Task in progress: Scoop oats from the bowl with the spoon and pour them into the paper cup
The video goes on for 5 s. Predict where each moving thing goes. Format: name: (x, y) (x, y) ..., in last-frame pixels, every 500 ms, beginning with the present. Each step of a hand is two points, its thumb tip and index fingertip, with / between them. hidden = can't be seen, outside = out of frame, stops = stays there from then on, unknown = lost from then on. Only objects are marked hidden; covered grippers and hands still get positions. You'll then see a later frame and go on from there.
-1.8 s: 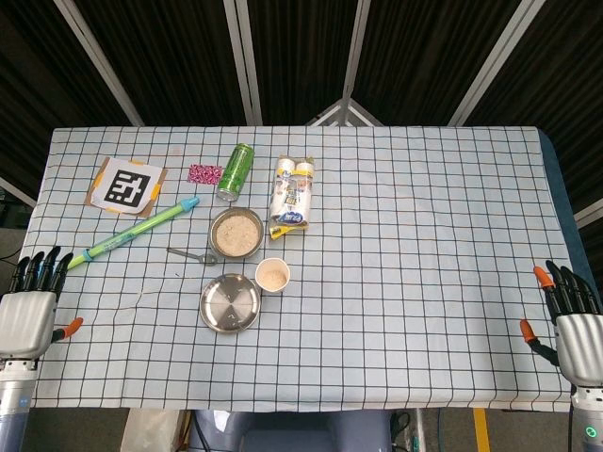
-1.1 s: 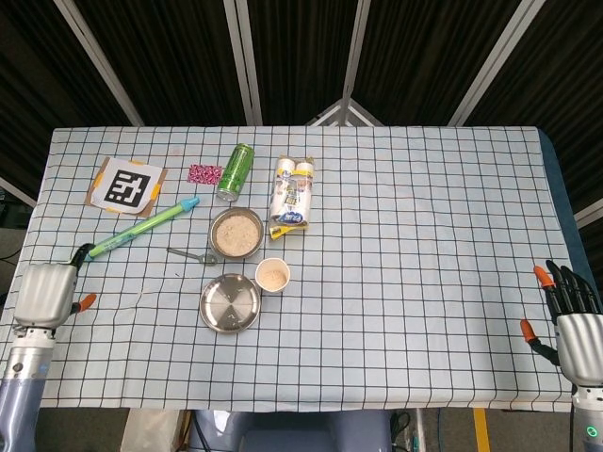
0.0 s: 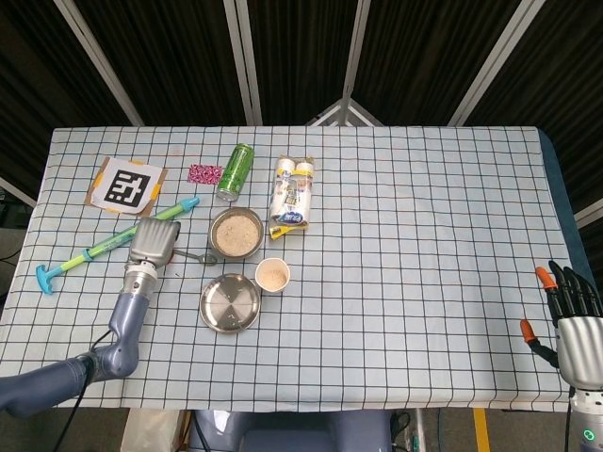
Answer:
metal spoon: (194, 256) (194, 256) (194, 256) (194, 257) (189, 253) (181, 241) (184, 221) (207, 214) (223, 213) (229, 216) (230, 221)
left robot hand: (171, 252)/(176, 238) (176, 254)/(182, 245) (176, 254)/(181, 247) (177, 254)/(181, 248) (172, 251)/(177, 244) (164, 239)/(168, 232) (169, 217)/(174, 209) (196, 206)/(201, 198) (211, 203)/(218, 197) (216, 204)/(225, 199) (219, 207)/(229, 203)

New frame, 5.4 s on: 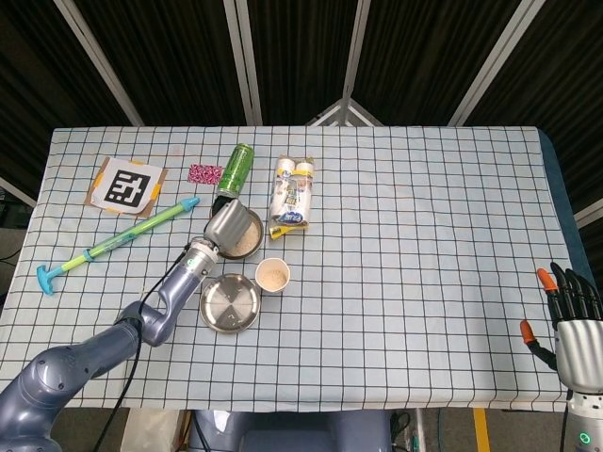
metal spoon: (229, 226) (220, 230) (215, 231) (216, 231) (209, 231) (207, 228) (226, 233) (247, 244) (259, 254) (264, 255) (269, 255)
left robot hand: (219, 214)/(228, 209) (207, 218)/(215, 213) (204, 221)/(211, 215) (203, 224)/(209, 217) (194, 227)/(200, 221) (191, 225)/(196, 218) (210, 228)/(217, 221) (233, 236)/(241, 230) (247, 244)/(257, 238) (256, 242)/(266, 237) (261, 238)/(272, 236)

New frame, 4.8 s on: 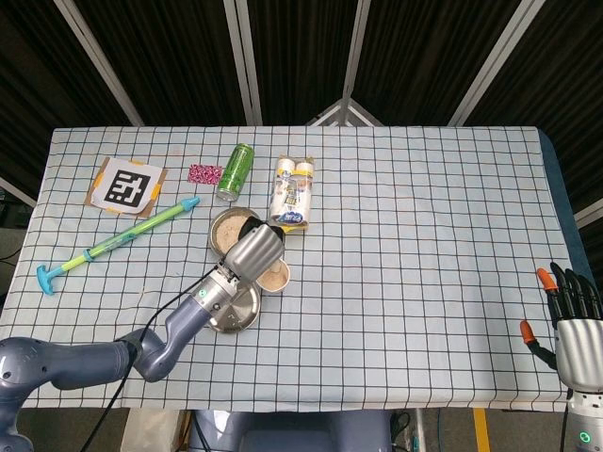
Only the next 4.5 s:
metal spoon: (267, 255) (272, 254) (272, 253) (275, 251) (271, 248) (243, 255) (204, 274) (198, 287) (212, 292) (213, 290)
left robot hand: (260, 239)/(270, 236) (263, 235)/(274, 234) (266, 233)/(276, 234) (270, 229)/(280, 231) (262, 229)/(273, 229) (231, 243)/(241, 237) (190, 267)/(198, 256) (184, 281)/(192, 271) (196, 286)/(204, 275) (195, 285)/(204, 268)

